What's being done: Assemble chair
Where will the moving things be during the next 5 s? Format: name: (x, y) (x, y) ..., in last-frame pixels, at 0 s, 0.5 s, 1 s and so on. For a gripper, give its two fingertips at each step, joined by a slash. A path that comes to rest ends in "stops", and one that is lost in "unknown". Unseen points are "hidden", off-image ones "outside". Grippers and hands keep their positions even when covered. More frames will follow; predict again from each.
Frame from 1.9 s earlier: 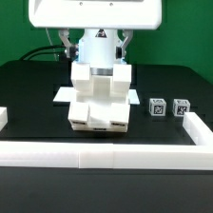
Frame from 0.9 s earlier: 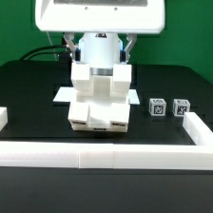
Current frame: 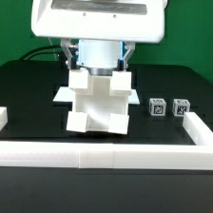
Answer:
white chair assembly: (100, 101) (99, 105) stops
gripper: (77, 68)/(117, 69) (75, 83)/(116, 86) (74, 84)/(116, 87) (80, 66)/(122, 67) (114, 57)/(153, 57) (127, 63)/(166, 63) (171, 65)/(209, 67) (177, 70)/outside (186, 80)/outside (186, 89)/outside (180, 93)/(211, 91)

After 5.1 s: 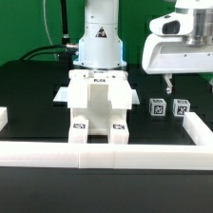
white cube nut with tags: (181, 108) (181, 108) (181, 108) (181, 108) (181, 108) (184, 105) (182, 91) (178, 69) (162, 61) (143, 58) (133, 59)
gripper: (177, 93)/(208, 92) (174, 96)/(205, 95) (177, 101)/(207, 100) (175, 104)/(205, 103) (173, 108)/(202, 108) (177, 109)/(190, 109) (176, 84)/(190, 83) (171, 70)/(186, 69) (155, 61)/(171, 60) (138, 60)/(153, 58) (126, 59)/(141, 58)

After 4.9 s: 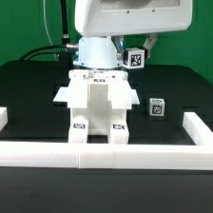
white cube nut with tags: (134, 59) (128, 58) (122, 60) (120, 63) (121, 64) (119, 65) (119, 63) (120, 61) (120, 63) stops
gripper: (126, 59)/(141, 58) (117, 59)/(132, 58) (114, 62)/(128, 60) (112, 65)/(126, 63) (114, 65)/(128, 63) (110, 65)/(125, 64) (111, 63)/(126, 61) (112, 62)/(127, 60) (110, 65)/(125, 63) (112, 65)/(127, 64) (112, 65)/(127, 63)

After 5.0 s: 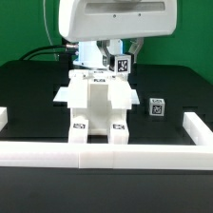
white cube nut with tags: (120, 64) (121, 66) (119, 70) stops
gripper: (112, 65)/(127, 63) (113, 68)/(127, 67) (111, 70)/(126, 69) (102, 72)/(134, 68) (99, 67)/(134, 63) (97, 66)/(133, 62) (97, 69)/(132, 65) (108, 68)/(124, 67) (108, 68)/(124, 68) (108, 67)/(123, 69) (111, 67)/(123, 70)

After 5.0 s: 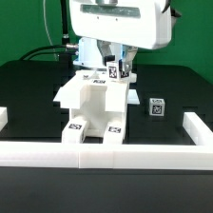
white chair assembly: (97, 106) (97, 106) (97, 106) (97, 106) (97, 106) (93, 106) stops
white cube nut with tags: (118, 71) (119, 71) (120, 71) (120, 71) (120, 71) (117, 71) (116, 71) (114, 72) (112, 72) (113, 72) (114, 72)
gripper: (111, 67)/(123, 70) (104, 66)/(134, 71) (100, 68)/(137, 70) (102, 72)/(140, 69) (99, 74)/(131, 71) (108, 75)/(121, 73) (107, 75)/(122, 74) (106, 75)/(123, 75) (108, 75)/(121, 76) (106, 74)/(125, 78) (99, 75)/(133, 77)

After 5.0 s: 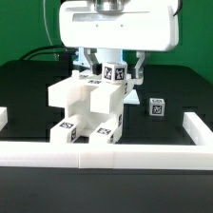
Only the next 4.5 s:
white cube nut with tags: (114, 72) (114, 72) (114, 72) (114, 72) (112, 73) (110, 74) stops
gripper: (99, 75)/(133, 77) (97, 76)/(136, 76) (98, 77)/(135, 75) (94, 76)/(120, 73) (100, 76)/(115, 74) (100, 76)/(117, 75) (100, 76)/(117, 76) (104, 76)/(117, 77) (100, 76)/(123, 77) (90, 76)/(129, 76)

